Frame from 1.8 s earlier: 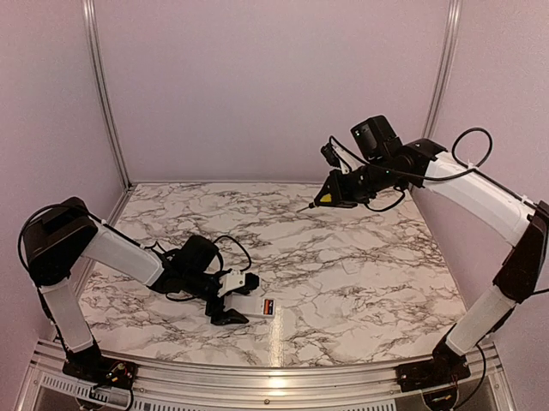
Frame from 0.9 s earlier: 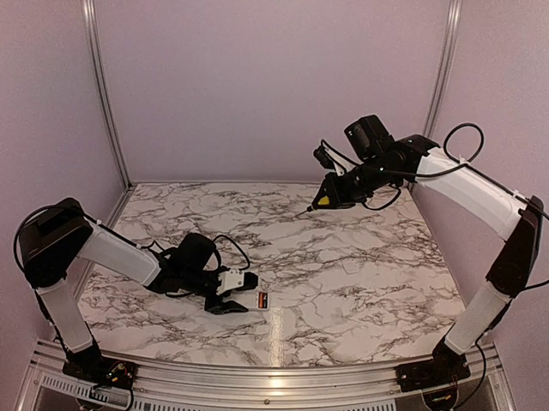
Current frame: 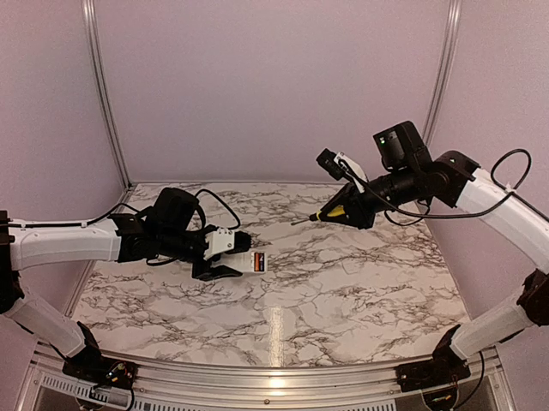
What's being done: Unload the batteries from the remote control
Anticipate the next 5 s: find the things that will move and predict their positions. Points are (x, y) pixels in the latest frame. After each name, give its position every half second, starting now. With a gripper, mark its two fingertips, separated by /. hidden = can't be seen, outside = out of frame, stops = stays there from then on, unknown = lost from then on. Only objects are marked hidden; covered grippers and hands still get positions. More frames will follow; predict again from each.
white remote control with batteries: (234, 262) (243, 270) (245, 276) stops
yellow and black screwdriver: (324, 215) (307, 241) (306, 252) (303, 257) (301, 259) (299, 259) (301, 259) (302, 260) (302, 261) (298, 262) (295, 261)
robot's left gripper: (241, 251)/(240, 274) (252, 260)/(247, 284) (254, 266)/(248, 291) stops
robot's right gripper: (320, 217)/(322, 214) (306, 244)/(306, 239) (304, 255)/(305, 249) (300, 262)/(300, 257) (298, 261)/(299, 256) (298, 262)/(298, 257) (300, 258)/(301, 253) (302, 262)/(303, 257) (300, 264)/(301, 259) (296, 268)/(297, 263) (292, 264)/(294, 259)

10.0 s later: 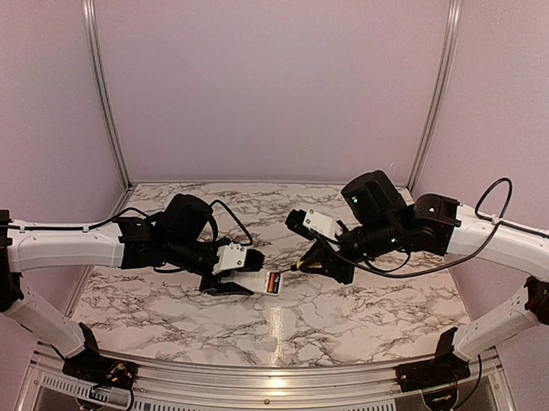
yellow and black screwdriver: (303, 265) (298, 266) (296, 266) (299, 267) (300, 266) (300, 264) (300, 266) (299, 270) (295, 275) (296, 273) (300, 265)
robot's right gripper: (302, 267)/(303, 262) (299, 268)/(301, 263) (293, 270)/(295, 266) (296, 272)/(297, 267) (300, 266)/(301, 260) (299, 267)/(300, 262) (298, 269)/(299, 264) (297, 274)/(299, 269) (292, 280)/(293, 275) (295, 279)/(296, 274) (302, 263)/(304, 259)

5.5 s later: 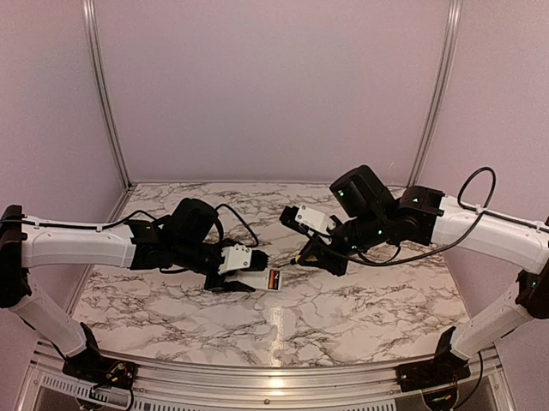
white remote control with batteries: (249, 277) (249, 277) (248, 277) (246, 279) (243, 282) (240, 286) (238, 289) (234, 289) (229, 291) (225, 293) (231, 270)
yellow and black screwdriver: (301, 259) (301, 260) (301, 262) (298, 265) (294, 268) (290, 272) (286, 276) (282, 277) (275, 279) (268, 281) (265, 293)
robot's left gripper: (256, 266)/(253, 289) (256, 266)/(253, 289) (256, 266)/(253, 289) (254, 268)/(251, 291) (251, 272)/(248, 294) (250, 275)/(246, 297) (247, 278)/(243, 300) (242, 279)/(237, 300) (237, 282)/(230, 303) (234, 284)/(225, 304) (241, 262)/(233, 283)
robot's right gripper: (300, 261)/(302, 257) (300, 263)/(301, 258) (300, 265)/(302, 260) (298, 268)/(299, 263) (292, 273)/(294, 268) (288, 276)/(289, 272) (284, 281)/(285, 276) (278, 282)/(279, 278) (271, 285)/(272, 281) (265, 287)/(265, 283) (256, 299)/(256, 295)

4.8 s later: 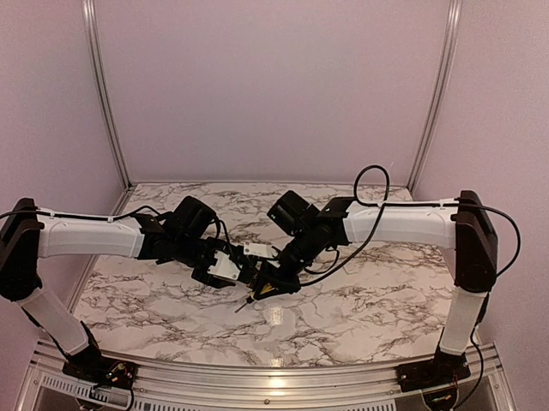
yellow and black screwdriver: (258, 295) (279, 289) (286, 271) (288, 263) (288, 262) (290, 262) (293, 262) (296, 262) (293, 264) (293, 265) (291, 268)
robot's right gripper: (256, 298)/(256, 295) (278, 290)/(278, 286) (286, 269)/(288, 265) (286, 266)/(287, 261) (285, 264)/(286, 260) (287, 262)/(288, 258) (293, 258)/(294, 253) (292, 267)/(293, 262) (290, 268)/(290, 263) (291, 269)/(291, 264) (288, 273)/(289, 268)

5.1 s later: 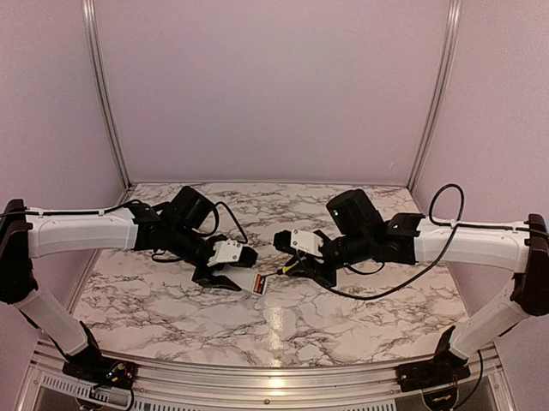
white remote control with batteries: (235, 275) (232, 280) (227, 281) (226, 283) (227, 279) (229, 255) (230, 256) (231, 262) stops
yellow and black screwdriver: (291, 269) (285, 272) (277, 272) (276, 274) (276, 278) (275, 300) (282, 272) (282, 255) stops
robot's left gripper: (245, 267)/(240, 289) (241, 270)/(236, 292) (235, 270)/(231, 290) (234, 272)/(230, 292) (235, 273)/(231, 293) (236, 237)/(235, 257) (237, 246)/(235, 266) (240, 255)/(236, 275) stops
robot's right gripper: (287, 274)/(288, 269) (281, 278)/(281, 273) (274, 278)/(274, 273) (272, 279)/(272, 275) (272, 280)/(272, 276) (273, 309)/(272, 305) (285, 272)/(285, 268) (280, 257)/(281, 252) stops

